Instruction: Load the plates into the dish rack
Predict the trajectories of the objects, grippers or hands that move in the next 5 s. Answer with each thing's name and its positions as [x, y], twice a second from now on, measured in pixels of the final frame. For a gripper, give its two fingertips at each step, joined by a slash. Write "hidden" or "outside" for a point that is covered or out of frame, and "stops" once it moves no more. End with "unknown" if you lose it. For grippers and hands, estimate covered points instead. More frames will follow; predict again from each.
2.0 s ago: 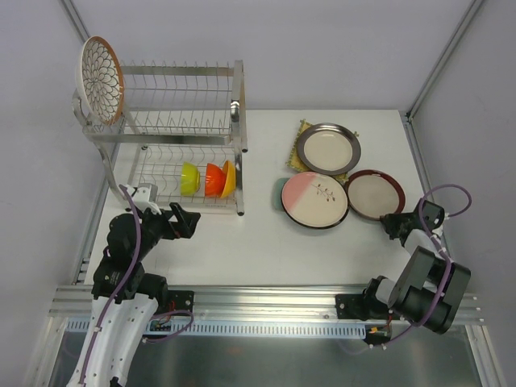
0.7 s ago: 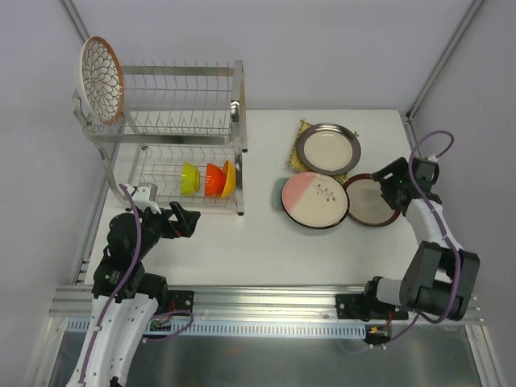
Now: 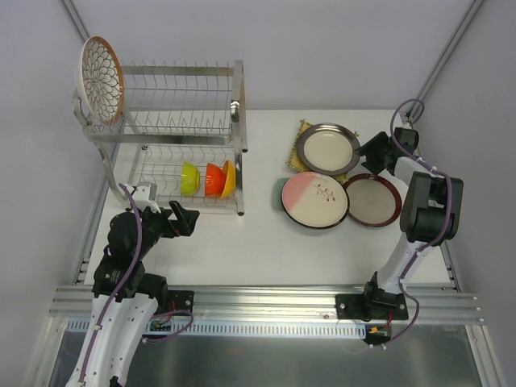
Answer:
cream plate with metallic grey rim: [328, 148] [327, 148] [325, 148] [323, 148] [324, 148] [328, 150] [310, 183] [288, 209] [280, 213] stops
robot's left gripper: [172, 209]/[198, 211] [172, 209]/[198, 211] [172, 209]/[198, 211] [172, 209]/[198, 211] [179, 208]/[203, 209] [187, 203]/[207, 201] [201, 205]/[219, 201] [229, 213]/[249, 212] [237, 217]/[256, 214] [249, 216]/[258, 215] [251, 213]/[253, 213]
robot's right gripper: [355, 152]/[362, 163] [350, 154]/[355, 159] [345, 156]/[348, 160] [344, 158]/[345, 159] [347, 152]/[348, 154] [353, 158]/[354, 159] [338, 192]/[339, 193] [314, 214]/[315, 215] [311, 211]/[312, 211] stops

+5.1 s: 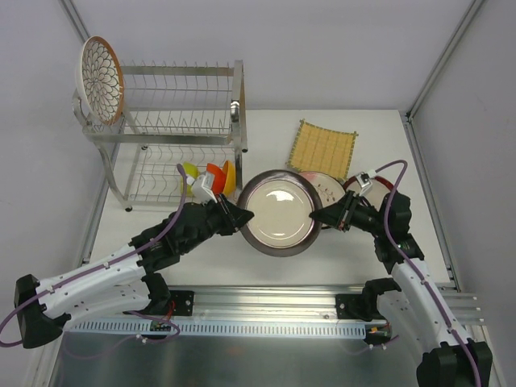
cream plate with metallic grey rim: [280, 213] [269, 227] [263, 221] [265, 177] [245, 103] [167, 55] [120, 56] [111, 72] [110, 75] stops
robot's left gripper: [251, 213]/[253, 213] [243, 220]/[245, 220] [241, 204]/[243, 205] [249, 154]/[251, 157] [231, 75]/[234, 77] [139, 17]/[143, 18] [83, 23]/[87, 25] [97, 48]/[100, 49] [97, 51]/[100, 52] [95, 52]/[98, 54] [90, 51]/[100, 54]
robot's right gripper: [310, 214]/[311, 214] [310, 220]/[321, 223] [325, 218]/[345, 224] [325, 221]/[346, 227] [322, 219]/[343, 226] [318, 214]/[340, 220] [313, 216]/[335, 220] stops

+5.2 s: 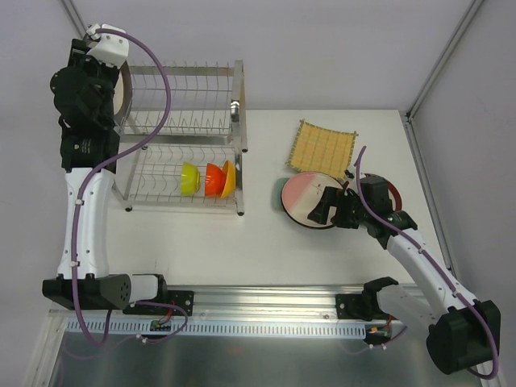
pink and cream plate with twig pattern: [314, 199] [314, 199] [314, 199] [314, 199] [314, 199] [314, 199] [314, 199] [312, 198] [309, 195] [316, 185] [328, 180]
robot's left gripper: [81, 48]/[99, 53] [66, 43]/[100, 52] [52, 45]/[106, 54] [89, 123]/[136, 129] [149, 190]/[179, 196] [163, 204]/[189, 208] stops
robot's right gripper: [309, 216]/[331, 219] [309, 216]/[330, 219] [309, 215]/[330, 218] [319, 203]/[342, 211] [329, 207]/[348, 219] [332, 207]/[346, 216] [341, 201]/[351, 208] [337, 203]/[345, 208] [339, 205]/[339, 205] [348, 189]/[348, 189] [360, 189]/[360, 189]

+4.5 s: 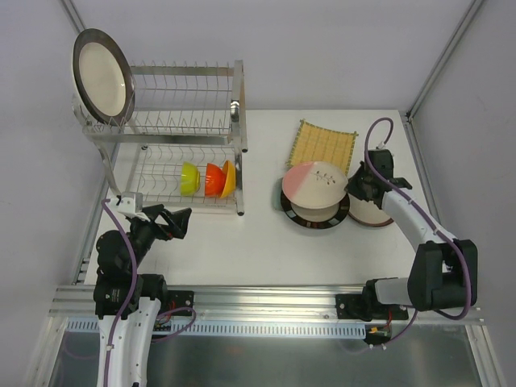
pink and cream plate with twig pattern: [315, 185] [328, 180] [328, 179] [328, 179] [327, 177] [327, 176] [328, 173] [325, 167] [318, 166] [307, 174] [297, 185]
robot's left gripper: [163, 204]/[189, 207] [163, 204]/[189, 207] [163, 204]/[189, 207] [163, 204]/[189, 207] [163, 204]/[189, 207] [163, 204]/[189, 207] [174, 206]/[197, 208] [188, 206]/[205, 205] [222, 211]/[238, 211] [250, 201]/[272, 198] [261, 193]/[282, 188]
robot's right gripper: [348, 189]/[348, 189] [360, 189]/[360, 189] [355, 181]/[366, 191] [347, 183]/[356, 195] [347, 181]/[350, 187] [349, 179]/[351, 183] [351, 174]/[352, 177] [349, 169]/[350, 171] [343, 166]/[344, 169] [334, 173]/[334, 175] [326, 182]/[326, 183]

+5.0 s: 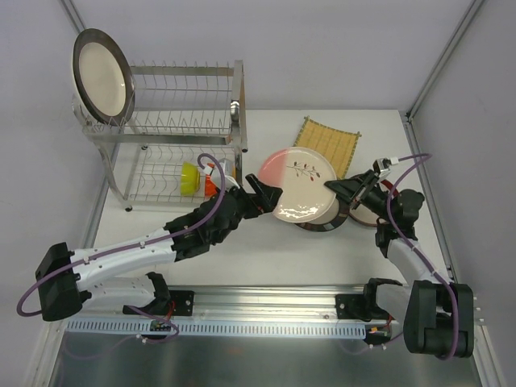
pink and cream plate with twig pattern: [297, 185] [296, 185] [299, 185] [290, 207] [291, 200] [293, 144] [246, 64] [176, 45] [119, 63] [105, 70] [114, 70]
robot's left gripper: [259, 194]/[281, 189] [271, 191]/[283, 188] [278, 187]/[280, 186] [274, 197]/[276, 197] [280, 189]/[283, 191] [279, 144]/[283, 147] [233, 60]/[238, 63] [149, 30]/[155, 32] [90, 50]/[96, 51] [95, 60]/[101, 61] [101, 54]/[107, 55]
robot's right gripper: [326, 181]/[326, 183] [326, 181]/[325, 183] [326, 185]/[325, 187] [322, 191]/[325, 200] [323, 197]/[334, 209] [326, 201]/[340, 213] [326, 203]/[341, 215] [323, 204]/[338, 217] stops

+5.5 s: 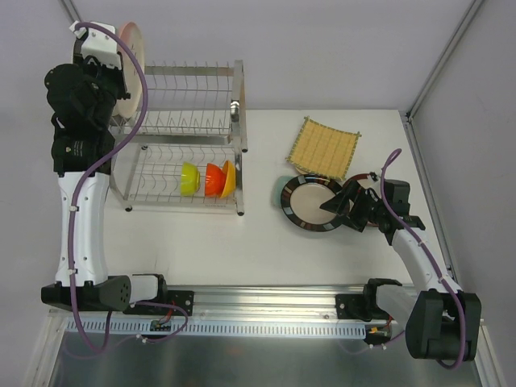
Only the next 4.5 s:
pink and cream plate with twig pattern: [128, 70] [125, 71] [126, 76] [125, 80] [122, 80] stops
robot's left gripper: [114, 58]/[119, 59] [108, 57]/[113, 58] [114, 65]/[119, 66] [113, 68]/[117, 69] [90, 62]/[111, 64] [77, 57]/[120, 60] [72, 74]/[121, 75] [116, 136]/[153, 140] [158, 193]/[185, 197] [164, 207]/[189, 207]
robot's right gripper: [321, 206]/[336, 218] [319, 206]/[334, 218] [319, 206]/[334, 217] [319, 206]/[334, 217] [319, 206]/[334, 217] [319, 206]/[334, 217] [320, 206]/[335, 218] [322, 206]/[339, 217] [332, 207]/[351, 220] [333, 210]/[348, 224]

